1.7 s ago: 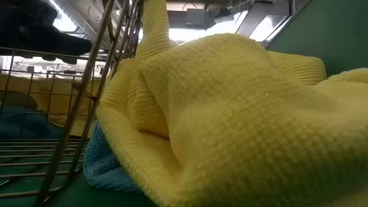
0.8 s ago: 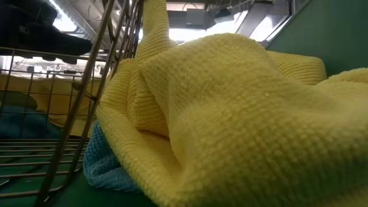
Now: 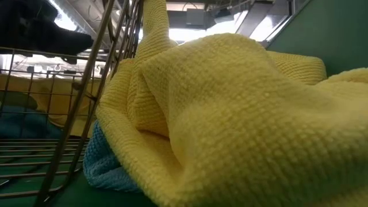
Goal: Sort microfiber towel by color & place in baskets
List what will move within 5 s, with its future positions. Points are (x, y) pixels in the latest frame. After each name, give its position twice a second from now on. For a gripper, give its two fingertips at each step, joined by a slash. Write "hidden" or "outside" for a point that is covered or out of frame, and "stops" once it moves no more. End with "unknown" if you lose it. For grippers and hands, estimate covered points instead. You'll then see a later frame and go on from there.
green microfiber towel: hidden hidden hidden hidden hidden hidden hidden hidden (89, 62) (107, 47) (138, 19)
left gripper: (93, 39)/(92, 44) (95, 26)/(95, 32) (97, 24)/(96, 32) (98, 24)/(96, 33) (94, 40)/(90, 50) (88, 61)/(83, 70) (82, 77)/(77, 84) (81, 80)/(75, 85) (96, 32)/(93, 37) outside outside

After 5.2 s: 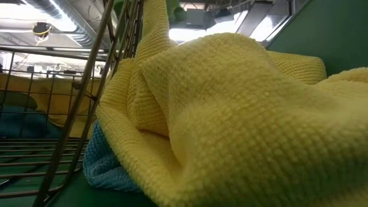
green microfiber towel: (151, 7) (179, 36) hidden hidden hidden hidden hidden hidden hidden hidden hidden
left gripper: outside outside (187, 55)/(181, 56) (187, 78)/(178, 79) (184, 83)/(175, 85) (184, 83)/(175, 85) (197, 67)/(188, 71) (204, 59)/(195, 63) stops

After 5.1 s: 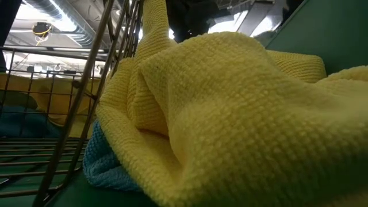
green microfiber towel: hidden hidden hidden (199, 32) (190, 63) hidden hidden hidden hidden hidden hidden
left gripper: (204, 60)/(195, 64) outside outside outside outside (102, 21)/(95, 18) (86, 69)/(79, 72) (80, 85)/(72, 86) (75, 100)/(64, 101) (72, 103)/(65, 103) (82, 87)/(77, 87)
right gripper: (273, 49)/(279, 53) outside outside outside (184, 27)/(202, 29) (193, 46)/(204, 51) (193, 46)/(204, 51) (197, 46)/(208, 51) (200, 46)/(212, 51) (199, 40)/(207, 42) (207, 27)/(213, 27)

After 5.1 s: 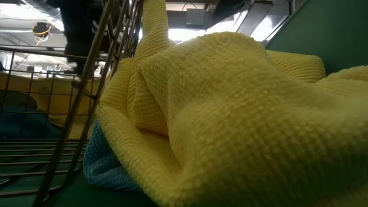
blue microfiber towel: hidden (109, 72) (115, 49) (122, 20) hidden hidden (15, 52) (15, 82) (13, 101) (20, 115) (20, 114)
left gripper: (85, 83)/(79, 83) (107, 42)/(102, 42) outside outside outside outside outside outside outside outside outside
right gripper: (209, 24)/(215, 24) (226, 28)/(231, 30) (240, 35)/(245, 38) (253, 42)/(258, 46) (258, 45)/(263, 49) (260, 45)/(265, 49) (265, 45)/(270, 49) (275, 43)/(282, 47) stops

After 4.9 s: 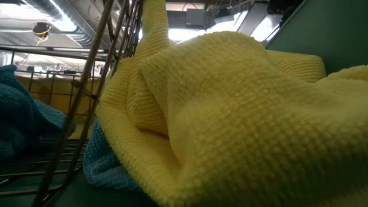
yellow microfiber towel: (235, 122) (235, 122) (235, 122) (235, 122) (238, 109) (242, 70) (249, 33) (271, 27) (289, 22) (294, 20) hidden
left gripper: outside (199, 22)/(190, 26) (207, 47)/(190, 50) (190, 63)/(181, 65) outside outside outside outside outside outside outside

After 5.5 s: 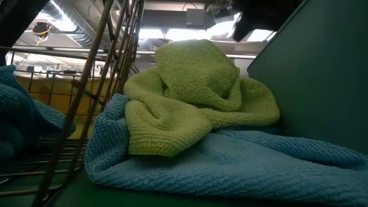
left gripper: (270, 33)/(236, 42) (261, 19)/(248, 29) (260, 9)/(255, 20) (263, 6)/(257, 17) (263, 5)/(258, 17) outside outside (221, 43)/(215, 48) (223, 46)/(216, 51) (224, 49)/(218, 55) (226, 53)/(219, 58)

